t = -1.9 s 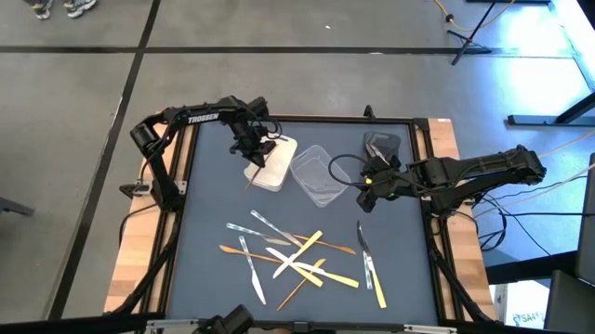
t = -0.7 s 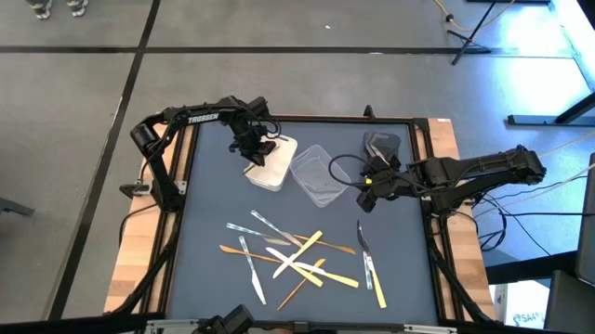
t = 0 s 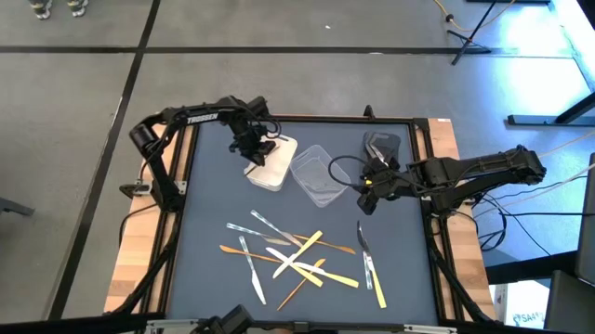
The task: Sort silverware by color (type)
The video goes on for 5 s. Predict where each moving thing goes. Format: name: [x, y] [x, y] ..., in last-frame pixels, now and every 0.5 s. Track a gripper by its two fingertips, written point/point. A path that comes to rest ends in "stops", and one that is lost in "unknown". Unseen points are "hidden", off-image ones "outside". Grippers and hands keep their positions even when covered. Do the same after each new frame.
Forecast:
blue-patterned knife: [364, 254] [364, 254] [364, 254] [364, 254] [364, 254] [364, 254] [364, 254] [364, 254] [364, 254] [353, 264] [353, 265]
robot's left gripper: [261, 166]/[264, 166] [259, 158]/[262, 159] [262, 147]/[263, 150] [274, 162]/[275, 166] [280, 171]/[281, 176] [280, 175]/[281, 179] [280, 174]/[281, 178] [280, 174]/[281, 178] [280, 174]/[281, 178] [280, 174]/[280, 178] [263, 175]/[263, 180]
robot's right gripper: [354, 187]/[360, 179] [355, 197]/[360, 188] [361, 216]/[366, 208] [371, 243]/[377, 235] [379, 276]/[384, 267] [379, 289]/[384, 279] [376, 292]/[381, 282] [376, 291]/[382, 282] [376, 290]/[382, 282] [379, 285]/[381, 282] [381, 283]/[382, 281]

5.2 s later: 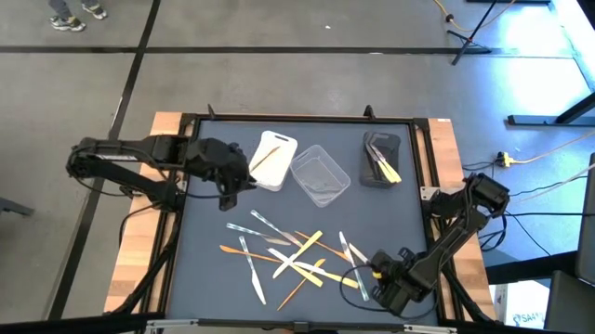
yellow-handled knife: [375, 269] [382, 253] [390, 237] [393, 213] [392, 185] [389, 170] [387, 164] stops
robot's left gripper: [256, 183]/[256, 187] [246, 201]/[246, 205] [249, 206]/[249, 210] [249, 206]/[249, 210] [249, 206]/[249, 210] [249, 206]/[250, 210] [250, 206]/[250, 210] [250, 206]/[250, 210] [250, 206]/[250, 210] [249, 207]/[249, 213] [256, 224]/[255, 232]
robot's right gripper: [383, 277]/[384, 275] [392, 272]/[393, 270] [397, 251]/[399, 250] [404, 219]/[406, 218] [398, 197]/[400, 196] [395, 179]/[397, 178] [391, 173]/[393, 172] stops

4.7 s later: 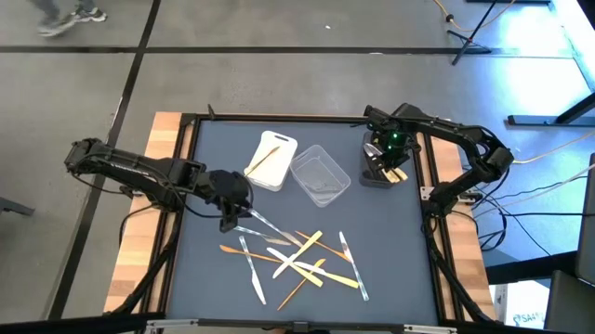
copper knife: [254, 255] [254, 255] [254, 255] [254, 255] [254, 255] [254, 255] [254, 255] [254, 255] [253, 252] [252, 252] [254, 240]
robot's left gripper: [252, 209]/[252, 217] [261, 236]/[259, 245] [259, 252]/[257, 260] [259, 252]/[256, 261] [259, 251]/[257, 260] stops

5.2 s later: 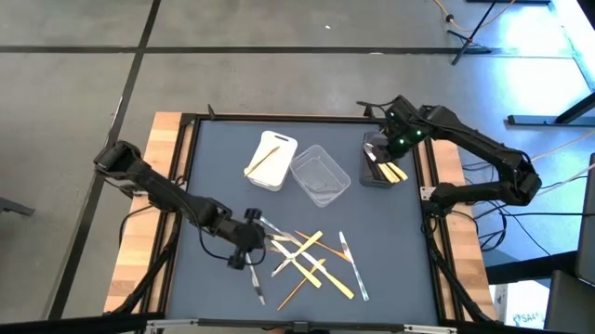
copper knife: [256, 232] [271, 220] [277, 206] [278, 203] stops
robot's left gripper: [263, 246]/[263, 247] [281, 224]/[281, 225] [287, 207]/[286, 208] [287, 204]/[287, 205] [287, 205]/[287, 206] [287, 205]/[287, 206] [287, 205]/[287, 206] [287, 205]/[286, 206] [287, 204]/[286, 206] [288, 203]/[287, 207] [291, 201]/[290, 205]
robot's right gripper: [375, 163]/[380, 161] [344, 163]/[347, 161] [328, 186]/[330, 182] [309, 204]/[311, 200] [302, 210]/[303, 207] [303, 219]/[304, 216] [302, 219]/[303, 216] [302, 216]/[303, 216] [302, 215]/[302, 215] stops

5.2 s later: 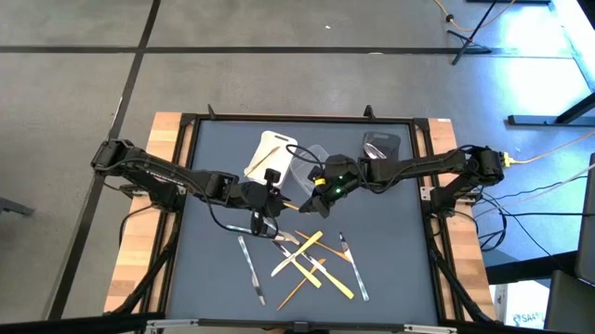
copper knife: [274, 200] [274, 200] [273, 199] [271, 177] [269, 163] [266, 152] stops
robot's left gripper: [291, 200]/[289, 205] [291, 199]/[289, 207] [286, 196]/[285, 205] [269, 189]/[269, 198] [267, 182]/[270, 189] [270, 172]/[275, 176] [275, 166]/[280, 169] [274, 161]/[280, 164] stops
robot's right gripper: [300, 212]/[300, 212] [300, 212]/[300, 212] [299, 209]/[299, 209] [295, 194]/[295, 194] [290, 178]/[290, 178] stops

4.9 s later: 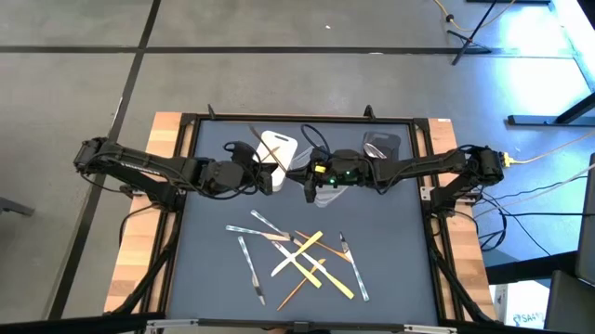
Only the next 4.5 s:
copper knife: [269, 150] [269, 151] [269, 151] [269, 152] [270, 153] [272, 154] [275, 157] [267, 160] [261, 166] [263, 175]
robot's left gripper: [278, 164]/[278, 164] [278, 166]/[280, 168] [278, 162]/[281, 164] [278, 161]/[280, 163] [279, 162]/[280, 162] [278, 161]/[279, 162] [281, 167]/[282, 168] [268, 162]/[269, 162] [263, 183]/[264, 183] [265, 185]/[266, 184]
robot's right gripper: [287, 175]/[287, 175] [287, 176]/[287, 176] [287, 176]/[287, 176] [287, 178]/[287, 178] [287, 177]/[287, 177] [286, 179]/[287, 177] [301, 170]/[302, 167] [311, 160]/[313, 157] stops

